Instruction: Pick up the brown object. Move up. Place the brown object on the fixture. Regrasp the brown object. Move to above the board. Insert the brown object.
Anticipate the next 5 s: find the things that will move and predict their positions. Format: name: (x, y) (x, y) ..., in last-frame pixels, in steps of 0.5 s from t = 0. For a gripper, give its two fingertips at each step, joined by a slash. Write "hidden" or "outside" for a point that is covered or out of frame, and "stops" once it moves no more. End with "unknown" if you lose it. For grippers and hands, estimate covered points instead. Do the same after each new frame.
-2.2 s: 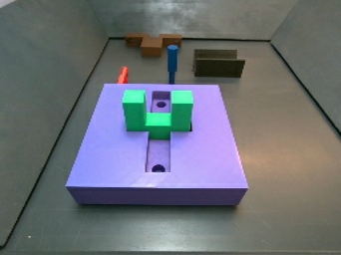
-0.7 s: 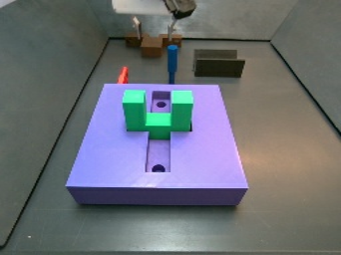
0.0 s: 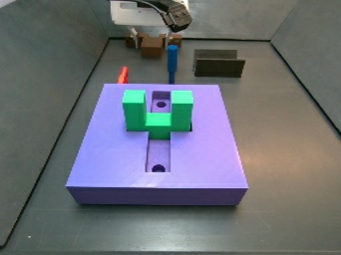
brown T-shaped block: (153, 44) (153, 44) (152, 43) (148, 42) (147, 41) (147, 39) (146, 30) (150, 19) (160, 8) (175, 1) (188, 0)
gripper: (166, 48)/(138, 47) (164, 50)/(137, 49) (162, 54)/(136, 52) (152, 53)/(140, 52) (152, 50)/(140, 50) (151, 51)/(139, 50) (151, 37)/(138, 36) (151, 31)/(138, 31) (164, 13)/(150, 12) outside outside

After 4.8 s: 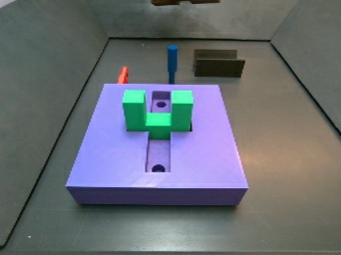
brown T-shaped block: (183, 0) (195, 0) (203, 0) (209, 1) (214, 3) (215, 5) (220, 9) (218, 17) (216, 27) (217, 39) (217, 51)
gripper: outside outside outside outside outside outside outside (223, 4)/(206, 8) (226, 18)/(208, 19) (226, 33)/(210, 33) (226, 45)/(210, 46)

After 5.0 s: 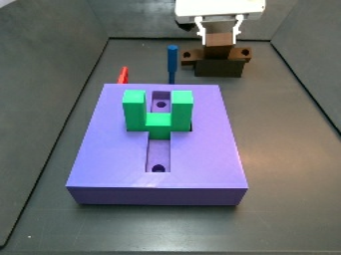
gripper: (226, 45)/(210, 46) (227, 50)/(211, 50) (236, 44)/(201, 45) (242, 23)/(204, 22) (249, 2)/(211, 0) outside outside (252, 10)/(214, 14) (248, 24)/(210, 20) (247, 25)/(209, 21) (244, 32)/(207, 28)

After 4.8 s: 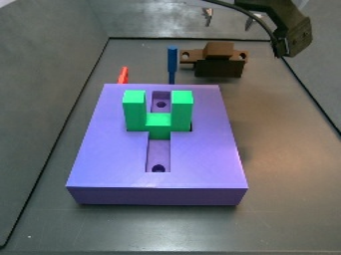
brown T-shaped block: (216, 54) (216, 54) (216, 54) (216, 54) (216, 53) (217, 53) (216, 52) (215, 53) (219, 32) (224, 0) hidden
gripper: (246, 27)/(208, 23) (242, 41)/(206, 38) (235, 49)/(200, 48) (236, 52)/(202, 51) (236, 52)/(202, 50) (226, 51)/(210, 50) (226, 50)/(211, 49) (226, 50)/(210, 50) (229, 28)/(213, 27) outside outside

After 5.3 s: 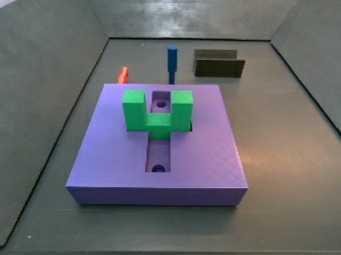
brown T-shaped block: hidden (168, 0) (162, 0) (160, 0) (158, 3) (159, 7) (159, 9) (160, 11) (155, 12) (154, 23) (158, 49)

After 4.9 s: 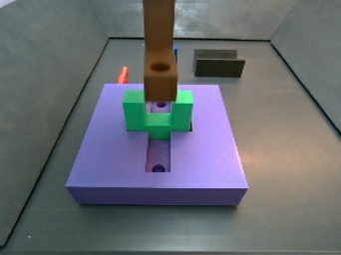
brown T-shaped block: (159, 44) (155, 71) (151, 84) (150, 86) (149, 93) (148, 102) (156, 107) (160, 116) (162, 119) (165, 123) (163, 125)
gripper: outside (154, 23)/(155, 11) (152, 42)/(154, 29) (151, 45)/(153, 32) (149, 54)/(152, 40) (149, 64)/(151, 49) (159, 71)/(160, 58) (163, 86)/(163, 73) (166, 88)/(167, 75) (171, 96)/(171, 83) (165, 97)/(166, 84)

